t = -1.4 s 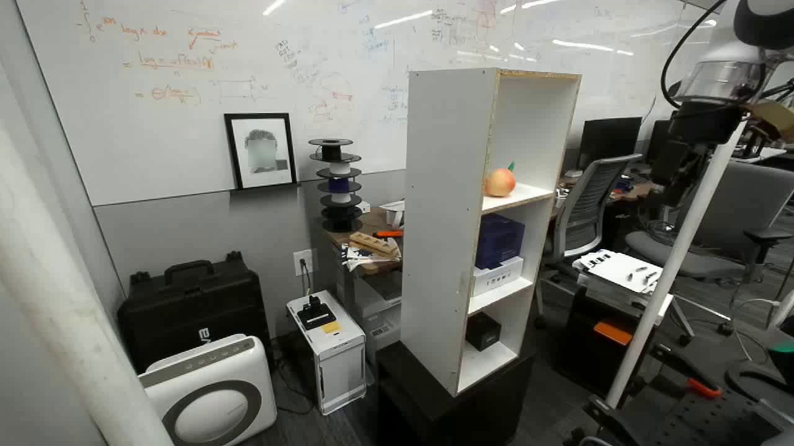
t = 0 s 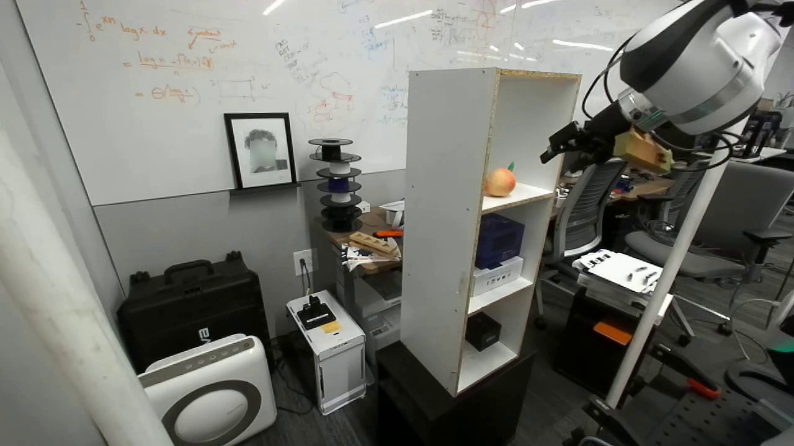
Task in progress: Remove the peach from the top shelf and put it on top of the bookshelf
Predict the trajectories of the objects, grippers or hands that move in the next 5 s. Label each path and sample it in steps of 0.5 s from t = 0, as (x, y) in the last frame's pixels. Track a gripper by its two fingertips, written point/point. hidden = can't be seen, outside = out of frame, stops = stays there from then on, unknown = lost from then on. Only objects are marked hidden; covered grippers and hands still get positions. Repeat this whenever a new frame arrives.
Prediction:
orange peach with green leaf: (500, 182) (500, 182) (498, 182) hidden hidden hidden (498, 180) (529, 185) (553, 141) (557, 88) (542, 37)
gripper: (569, 170)/(543, 162) (544, 184)/(518, 175) (541, 190)/(515, 182) (506, 191)/(483, 185) (482, 183)/(461, 177) (476, 181)/(458, 176) (496, 185)/(478, 181) (534, 197)/(516, 193) (559, 162)/(540, 160) (588, 83)/(568, 76) (553, 44)/(532, 28)

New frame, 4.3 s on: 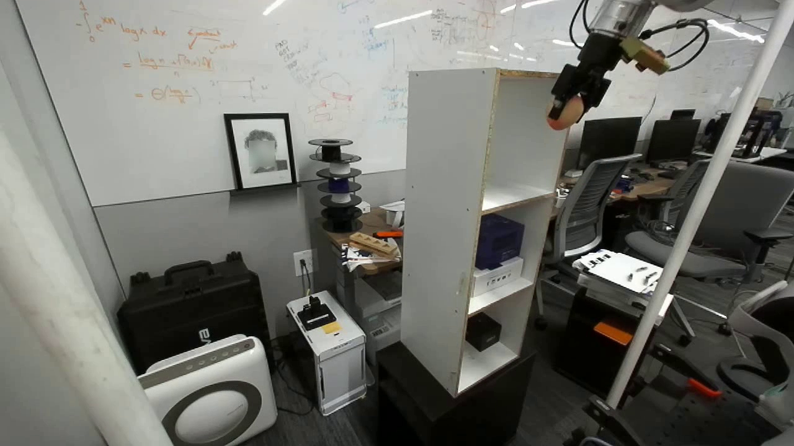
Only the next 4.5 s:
orange peach with green leaf: (564, 111) (549, 60) (524, 42) (510, 53) (512, 53) (512, 53) (512, 53) (509, 53) stops
gripper: (573, 124)/(554, 120) (577, 44)/(556, 30) (525, 68)/(504, 53) (512, 71)/(488, 53) (534, 63)/(510, 44) (548, 63)/(523, 43) (551, 70)/(526, 50) (549, 69)/(524, 50) (550, 71)/(525, 52) (562, 76)/(537, 56)

